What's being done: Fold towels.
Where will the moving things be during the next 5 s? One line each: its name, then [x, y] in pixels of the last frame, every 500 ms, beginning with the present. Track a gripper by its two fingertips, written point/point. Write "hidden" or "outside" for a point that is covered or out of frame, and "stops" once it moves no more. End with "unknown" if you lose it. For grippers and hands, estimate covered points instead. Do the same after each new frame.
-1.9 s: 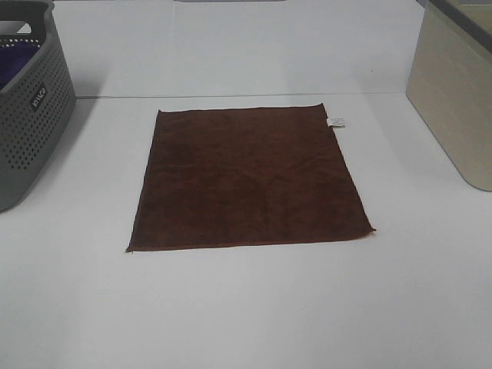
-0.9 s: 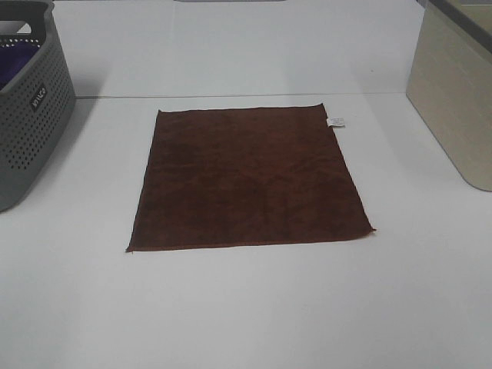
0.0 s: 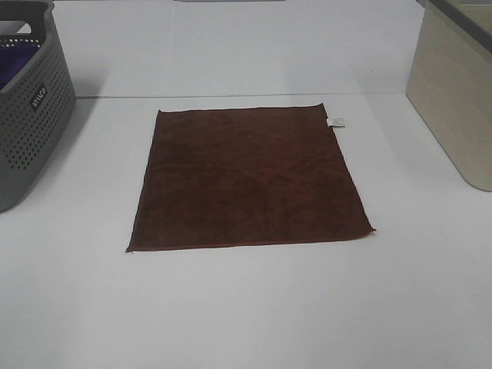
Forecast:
left gripper: outside outside outside outside outside outside outside [40, 186]/[3, 223] [89, 189]/[53, 223] [128, 191]/[94, 224] [163, 194]/[132, 224]
right gripper: outside outside outside outside outside outside outside [452, 192]/[488, 218] [400, 183]/[441, 204] [375, 182]/[414, 203] [368, 187]/[399, 212]

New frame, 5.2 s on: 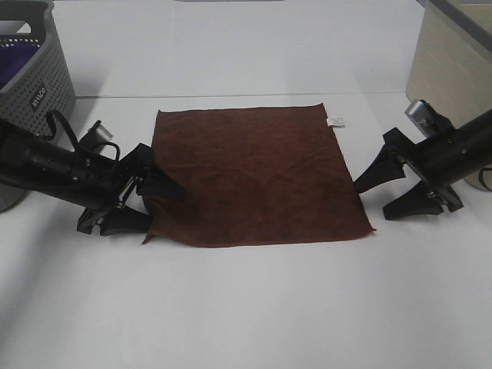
brown towel: [250, 180] [250, 180] [248, 184] [245, 213] [244, 190] [243, 174] stops
left gripper: [184, 194]/[151, 224] [175, 223]/[170, 227] [159, 233]/[155, 238] [144, 274]/[139, 279] [151, 211]/[146, 215] [160, 151]/[155, 155] [164, 150]/[158, 155] [169, 149]/[149, 159] [165, 152]/[130, 165] [158, 168]/[139, 175] [176, 166]/[171, 170]
right gripper: [357, 188]/[385, 213] [340, 209]/[344, 212] [345, 224]/[349, 228] [355, 249]/[360, 253] [342, 182]/[347, 186] [323, 132]/[327, 136] [319, 140]/[324, 143] [309, 132]/[333, 148] [308, 130]/[349, 154] [314, 135]/[357, 157] [314, 136]/[358, 158]

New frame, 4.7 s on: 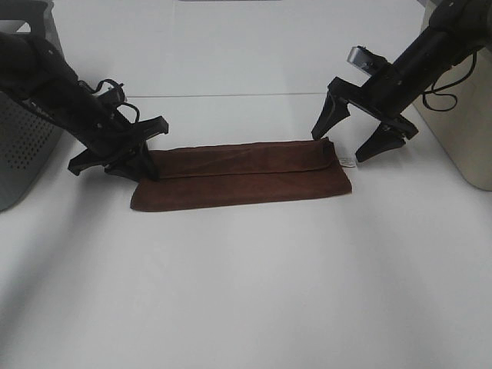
left gripper: [158, 175]/[153, 179] [191, 157]/[187, 161] [225, 140]/[220, 143] [256, 121]/[250, 126] [251, 97]/[227, 111] [207, 96]/[175, 108] [182, 101]/[150, 110] [180, 93]/[148, 102] [133, 35]/[93, 40] outside outside
right gripper: [314, 136]/[358, 158] [314, 136]/[358, 158] [314, 136]/[358, 158] [313, 135]/[356, 157] [298, 121]/[336, 150] [246, 93]/[280, 128] [230, 100]/[259, 136] [243, 106]/[271, 140] [296, 69]/[340, 91] [364, 112]/[409, 131] [435, 186]/[474, 207]

